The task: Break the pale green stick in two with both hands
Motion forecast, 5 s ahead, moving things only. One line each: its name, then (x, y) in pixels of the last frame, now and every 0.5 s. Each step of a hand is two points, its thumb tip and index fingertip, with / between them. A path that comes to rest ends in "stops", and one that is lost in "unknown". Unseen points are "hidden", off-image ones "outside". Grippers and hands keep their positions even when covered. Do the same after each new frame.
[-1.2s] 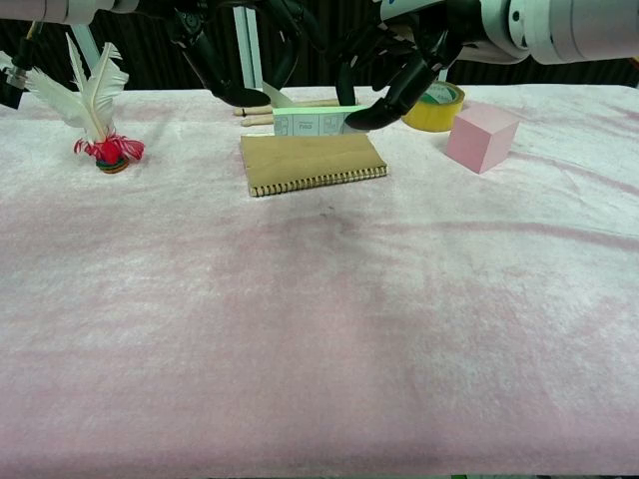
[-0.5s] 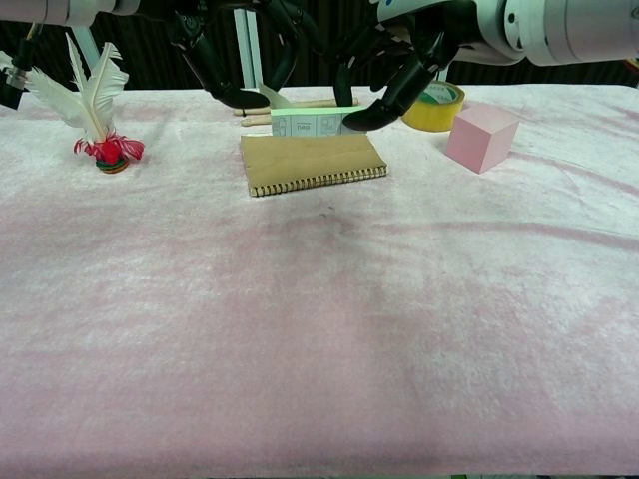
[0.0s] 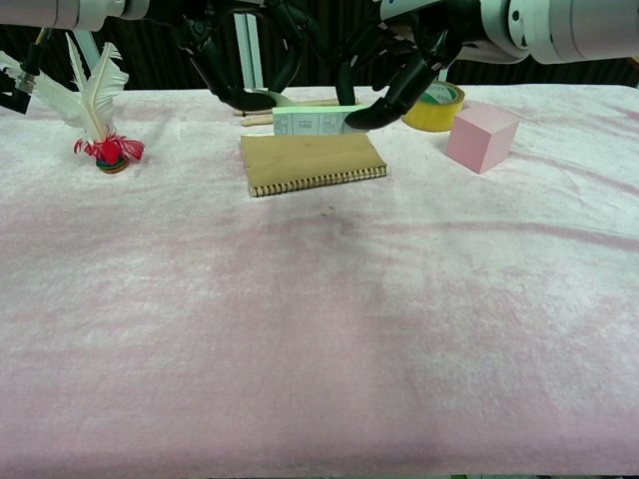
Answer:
pale green sticky note pad: (321, 120) (324, 125) (350, 133) (380, 161) (391, 210) (391, 250) (390, 275) stops
pale green paper strip: (294, 102) (290, 106) (261, 106) (218, 138) (212, 209) (238, 250) (235, 266) (233, 270) stops
left robot hand: (274, 103)/(274, 92) (276, 107)/(275, 97) (251, 109)/(250, 98) (209, 140)/(208, 130) (203, 209)/(202, 201) (229, 247)/(228, 240) (223, 264)/(234, 246) (207, 264)/(262, 205) (188, 155)/(247, 80) outside outside
right robot hand: (347, 120)/(347, 104) (350, 125)/(351, 109) (376, 133)/(376, 118) (404, 160)/(404, 146) (411, 210)/(411, 198) (408, 251)/(410, 239) (408, 279)/(404, 260) (432, 275)/(406, 228) (513, 185)/(479, 106) outside outside

